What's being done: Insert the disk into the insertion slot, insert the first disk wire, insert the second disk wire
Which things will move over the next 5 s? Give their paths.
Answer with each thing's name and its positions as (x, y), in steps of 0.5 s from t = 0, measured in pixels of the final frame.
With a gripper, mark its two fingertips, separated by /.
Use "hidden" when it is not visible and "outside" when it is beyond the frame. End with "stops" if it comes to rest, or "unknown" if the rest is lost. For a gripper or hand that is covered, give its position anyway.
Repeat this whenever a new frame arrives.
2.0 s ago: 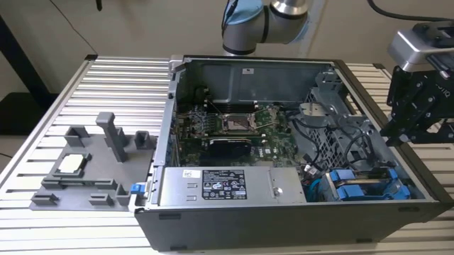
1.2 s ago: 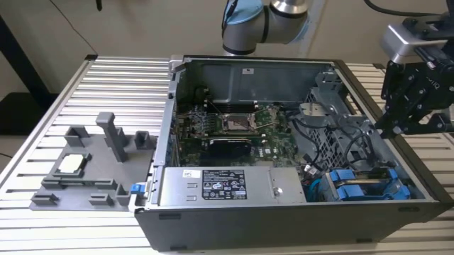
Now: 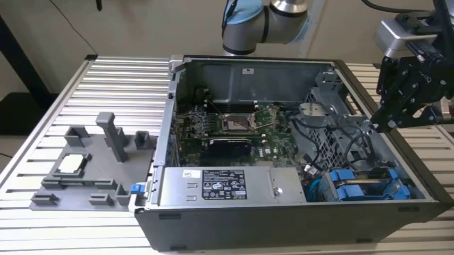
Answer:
gripper: (377, 120)/(382, 128) (374, 120)/(379, 128) (366, 120)/(371, 128) (361, 121)/(366, 129) (357, 121)/(361, 129) (351, 117)/(355, 125) (346, 117)/(350, 125) (343, 119)/(347, 127) (337, 119)/(341, 128) (333, 121)/(337, 129) (331, 123)/(335, 131)

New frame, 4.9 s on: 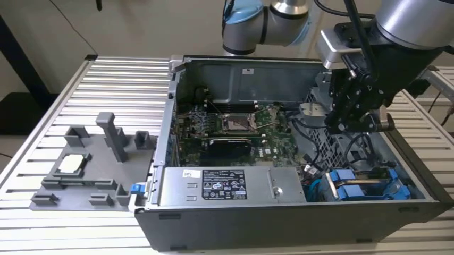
gripper: (332, 122)/(336, 131) (329, 123)/(333, 131) (329, 122)/(332, 131) (327, 122)/(331, 130) (327, 122)/(331, 130) (328, 124)/(330, 128) (329, 124)/(330, 127) (329, 125)/(330, 128) (332, 133)/(333, 135) (333, 134)/(334, 137) (330, 127)/(331, 130)

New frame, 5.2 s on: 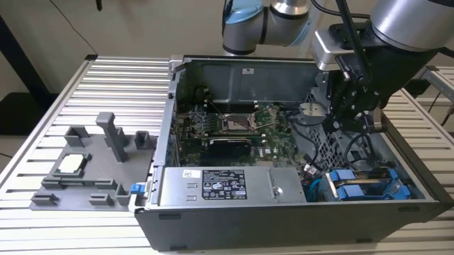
gripper: (330, 126)/(331, 128) (329, 125)/(331, 129) (328, 120)/(333, 133) (330, 115)/(336, 127) (328, 117)/(334, 130) (326, 120)/(332, 132) (326, 120)/(332, 132) (326, 121)/(331, 133) (326, 123)/(330, 131) stops

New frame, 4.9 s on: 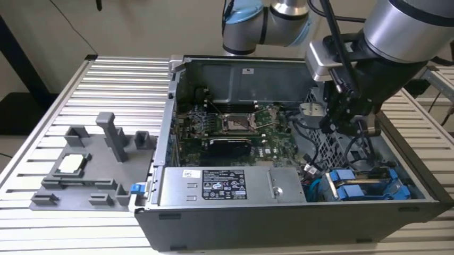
gripper: (327, 126)/(328, 129) (327, 126)/(328, 129) (327, 127)/(328, 129) (328, 129)/(330, 131) (332, 137)/(333, 139) (335, 143)/(336, 146) (334, 140)/(335, 143) (333, 135)/(334, 138) (330, 128)/(331, 130) (329, 123)/(330, 126) (329, 115)/(334, 125)

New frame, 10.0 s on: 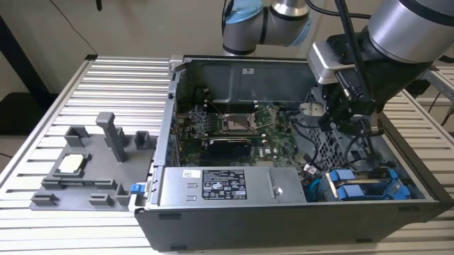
black disk wire: (312, 127) (313, 131) (314, 134) (317, 137) (321, 140) (330, 144) (337, 148) (343, 150) (345, 152) stops
gripper: (326, 124)/(327, 127) (326, 124)/(327, 127) (327, 128)/(329, 131) (331, 136)/(332, 139) (337, 140)/(339, 143) (345, 144)/(347, 147) (351, 150)/(353, 153) (359, 156)/(361, 159) (360, 158)/(362, 161) stops

